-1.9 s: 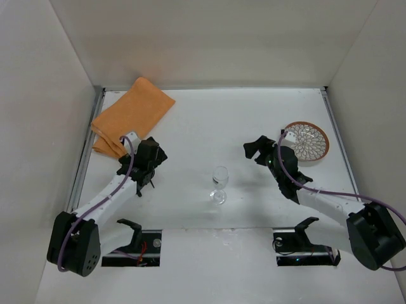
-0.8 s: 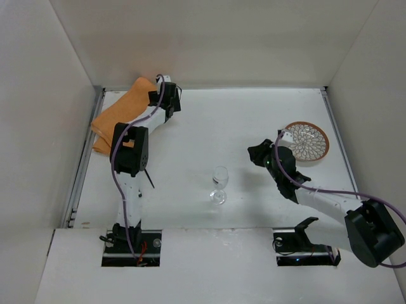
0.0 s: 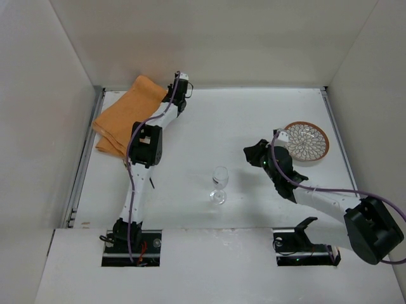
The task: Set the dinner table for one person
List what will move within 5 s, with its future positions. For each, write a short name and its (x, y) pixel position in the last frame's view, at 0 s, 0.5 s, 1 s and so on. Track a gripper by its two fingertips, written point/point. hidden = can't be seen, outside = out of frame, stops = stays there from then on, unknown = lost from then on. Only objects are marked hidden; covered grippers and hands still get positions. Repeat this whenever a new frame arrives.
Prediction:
orange cloth placemat: (133, 117) (170, 109) (182, 108) (182, 108) (182, 108) (182, 108) (182, 108) (182, 108) (189, 108) (210, 108) (215, 109)
black spoon: (144, 167) hidden hidden (158, 164) (157, 164) (153, 165) stops
robot's left gripper: (170, 102)/(173, 102) (208, 103)/(210, 104) (217, 107)/(224, 113) (178, 93)/(181, 93) (180, 142)/(182, 142) (160, 145)/(162, 145) (152, 143)/(158, 141) (148, 115)/(156, 110) (155, 126)/(159, 124) (180, 122)/(182, 121) (176, 117)/(186, 110)

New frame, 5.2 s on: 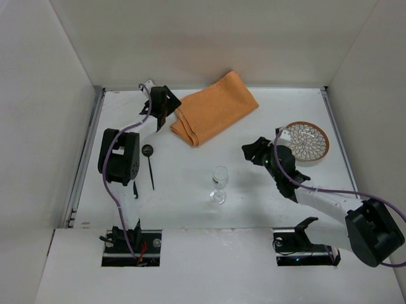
orange cloth placemat: (215, 109) (215, 109) (215, 109) (190, 114) (200, 116) (213, 126) (214, 126) stops
robot's left gripper: (168, 110)/(179, 101) (174, 112)/(183, 103) (179, 109)/(180, 107) (159, 97)/(160, 96) (232, 108)/(234, 108) (236, 117)/(238, 116) (228, 130)/(233, 125) (186, 107)/(195, 100) (184, 120)/(195, 117) (193, 119)/(195, 118) (174, 120)/(175, 119)
robot's right gripper: (243, 146)/(251, 148) (242, 147)/(251, 149) (240, 146)/(252, 149) (239, 147)/(251, 150) (248, 142)/(260, 147) (248, 141)/(262, 146) (243, 130)/(256, 138) (243, 125)/(255, 134) (242, 128)/(251, 135) (248, 133)/(248, 133) (263, 137)/(263, 137)

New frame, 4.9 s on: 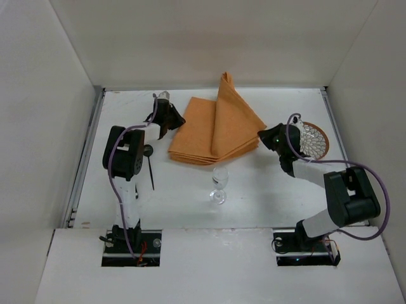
patterned plate with brown rim: (305, 141) (305, 141) (305, 141) (305, 141) (305, 141) (305, 141) (305, 141) (253, 120) (218, 112) (214, 115) (211, 117)
robot's left gripper: (183, 121)/(184, 121) (166, 115)/(168, 114) (157, 117)/(164, 111) (171, 140)/(174, 138) (175, 152)/(184, 149) (178, 153)/(188, 150) (175, 151)/(185, 148) stops
robot's right gripper: (260, 132)/(260, 132) (266, 144)/(266, 144) (264, 141)/(270, 145) (293, 135)/(302, 145) (314, 157)/(320, 170) (314, 155)/(316, 161) (316, 155)/(316, 155) (285, 118)/(285, 118) (236, 117)/(236, 117) (231, 119)/(231, 119) (226, 119)/(231, 123)

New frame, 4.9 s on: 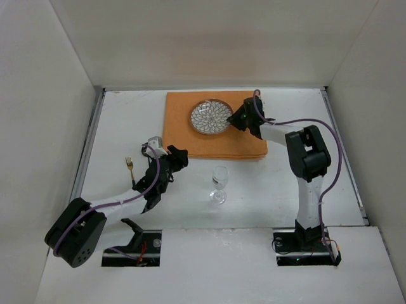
clear stemmed glass: (219, 184) (219, 184) (219, 184) (218, 186) (218, 187) (218, 185) (218, 185) (224, 165) (244, 109) (245, 94) (250, 93)
robot's right gripper: (228, 120)/(229, 122) (230, 115)/(243, 121) (237, 138)/(238, 138) (222, 163)/(229, 160) (220, 168)/(226, 164) (221, 164)/(230, 160) (220, 166)/(227, 162) (223, 167)/(223, 167) (257, 98)/(257, 98) (257, 82)/(257, 82) (261, 81)/(261, 81)

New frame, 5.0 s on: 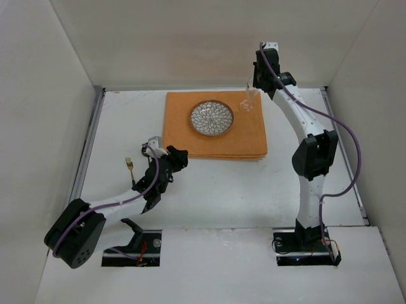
black spoon: (150, 165) (150, 165) (150, 165) (150, 165) hidden hidden (150, 165) (154, 164) (166, 158) (214, 139) (247, 127)
robot's left gripper: (177, 153)/(186, 150) (177, 154)/(186, 152) (177, 156)/(186, 153) (177, 157)/(184, 155) (168, 156)/(176, 153) (145, 163)/(154, 159) (145, 166)/(151, 163) (149, 162)/(151, 161) (149, 158)/(151, 157) (216, 126)/(218, 126) (246, 120)/(248, 120)
robot's right gripper: (261, 81)/(261, 81) (254, 78)/(261, 78) (254, 70)/(267, 71) (264, 72)/(277, 74) (247, 142)/(250, 142) (234, 152)/(240, 151) (229, 154)/(236, 153) (229, 154)/(236, 153) (236, 149)/(245, 150) (258, 144)/(267, 148) (263, 142)/(273, 146)

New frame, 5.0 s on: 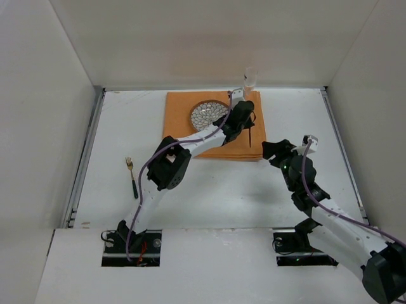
gold fork with dark handle: (132, 177) (132, 177) (132, 177) (132, 177) (132, 177) (134, 175) (137, 174) (151, 159) (176, 129) (178, 122) (178, 124)
robot's left gripper: (248, 119)/(250, 119) (246, 126)/(249, 125) (240, 131)/(248, 130) (150, 148)/(162, 143) (129, 185)/(137, 178) (135, 183)/(139, 179) (140, 178)/(142, 176) (151, 165)/(154, 164) (175, 134)/(178, 134) (178, 128)/(180, 127) (175, 131)/(183, 130)
robot's right gripper: (264, 142)/(273, 146) (264, 142)/(273, 146) (268, 142)/(275, 146) (264, 147)/(267, 149) (260, 148)/(264, 150) (258, 148)/(264, 150) stops

